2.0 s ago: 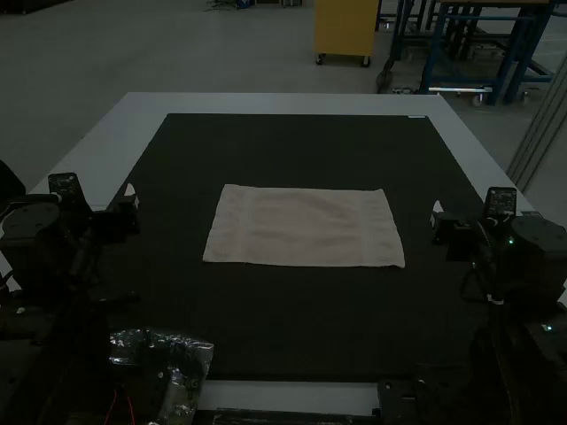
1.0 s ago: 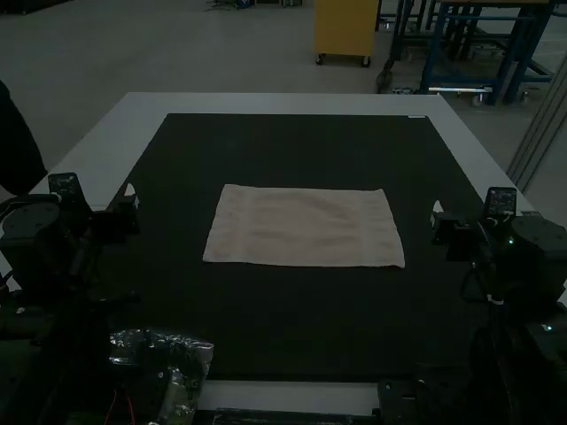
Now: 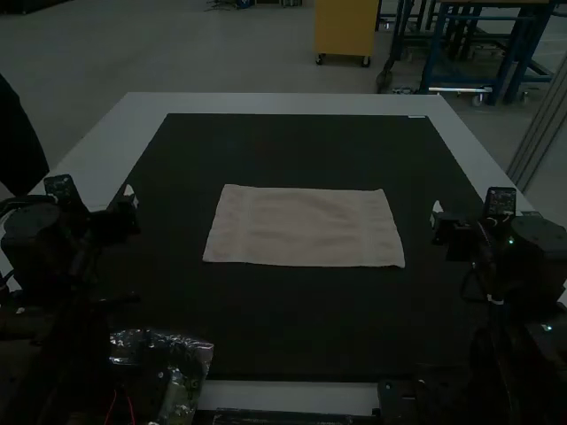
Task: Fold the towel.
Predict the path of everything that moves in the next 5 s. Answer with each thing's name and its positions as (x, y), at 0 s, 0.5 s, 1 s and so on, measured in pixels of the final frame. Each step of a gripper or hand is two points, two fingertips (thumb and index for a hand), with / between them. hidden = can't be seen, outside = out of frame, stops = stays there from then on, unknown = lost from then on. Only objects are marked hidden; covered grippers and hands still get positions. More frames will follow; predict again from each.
robot's left gripper: (72, 204)/(123, 191) (60, 181)/(118, 180) (34, 137)/(100, 138) (93, 137)/(140, 134) (144, 183)/(185, 183) (167, 194)/(204, 196) (178, 192)/(213, 194) (189, 198)/(221, 199) (199, 199)/(230, 201) (219, 202)/(219, 202) (217, 195)/(217, 195)
robot's right gripper: (441, 208)/(492, 207) (447, 191)/(502, 179) (466, 167)/(528, 154) (430, 121)/(476, 119) (410, 198)/(449, 198) (387, 215)/(421, 216) (378, 209)/(409, 208) (373, 207)/(402, 205) (371, 201)/(399, 198) (386, 202)/(386, 202) (389, 197)/(389, 197)

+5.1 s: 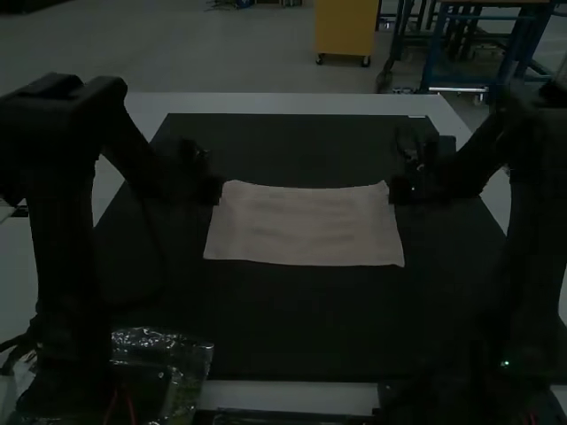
beige towel: (304, 225) (300, 226) (301, 229) (302, 236) (302, 245) (301, 249) (301, 249) (301, 249) (304, 248) (316, 247) (317, 248)
robot's left gripper: (217, 191)/(217, 191) (207, 190)/(207, 190) (201, 199)/(201, 199) (196, 205)/(196, 205) (193, 226)/(193, 226) (169, 202)/(206, 211) (150, 195)/(189, 200) stops
robot's right gripper: (390, 192)/(390, 192) (391, 191)/(391, 191) (403, 195)/(403, 195) (411, 220)/(411, 220) (411, 234)/(411, 234) (400, 237)/(432, 235) (383, 237)/(414, 233) (378, 245)/(408, 242) (388, 246)/(388, 246) (391, 239)/(404, 239) (384, 239)/(415, 238)

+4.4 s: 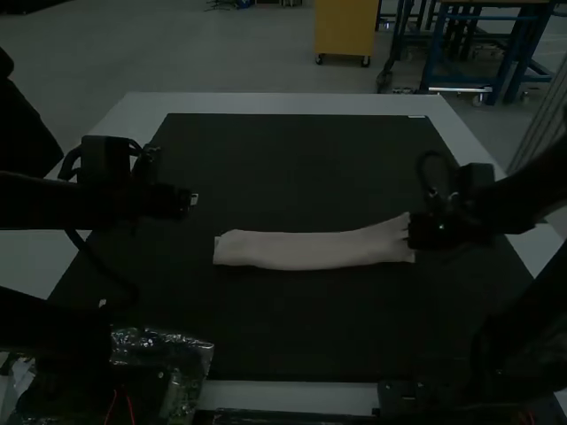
beige towel: (316, 247) (317, 248) (317, 248) (317, 249) (316, 249) (314, 248) (312, 245) (305, 243) (290, 243) (280, 243) (277, 245)
robot's right gripper: (400, 238)/(401, 238) (384, 240)/(414, 239) (388, 238)/(419, 236) (392, 230)/(425, 226) (390, 244)/(421, 240) (400, 245)/(400, 245) (404, 221)/(404, 221) (329, 216)/(329, 216) (289, 221)/(289, 221) (263, 224)/(263, 224) (230, 222)/(254, 222)

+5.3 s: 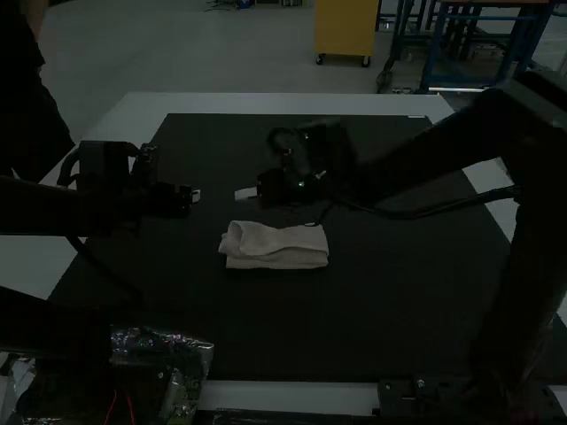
human hand: outside outside outside (38, 125)/(55, 133) (2, 133)/(9, 138) outside outside (77, 162)/(102, 164) (64, 155)/(81, 157) outside outside
robot's left gripper: (155, 190)/(194, 192) (155, 189)/(193, 190) (155, 189)/(193, 190) (155, 186)/(193, 187) (150, 135)/(190, 134) (130, 95)/(174, 95) (45, 49)/(109, 52) (5, 52)/(84, 62) (74, 133)/(136, 143) (65, 189)/(123, 185) (66, 195)/(122, 188)
robot's right gripper: (241, 197)/(243, 197) (269, 230)/(269, 230) (270, 248)/(270, 248) (273, 244)/(273, 244) (303, 128)/(312, 128) (381, 61)/(415, 63) (516, 30)/outside (537, 44)/outside (447, 153)/(496, 151) (434, 208)/(480, 210) (436, 208)/(482, 210)

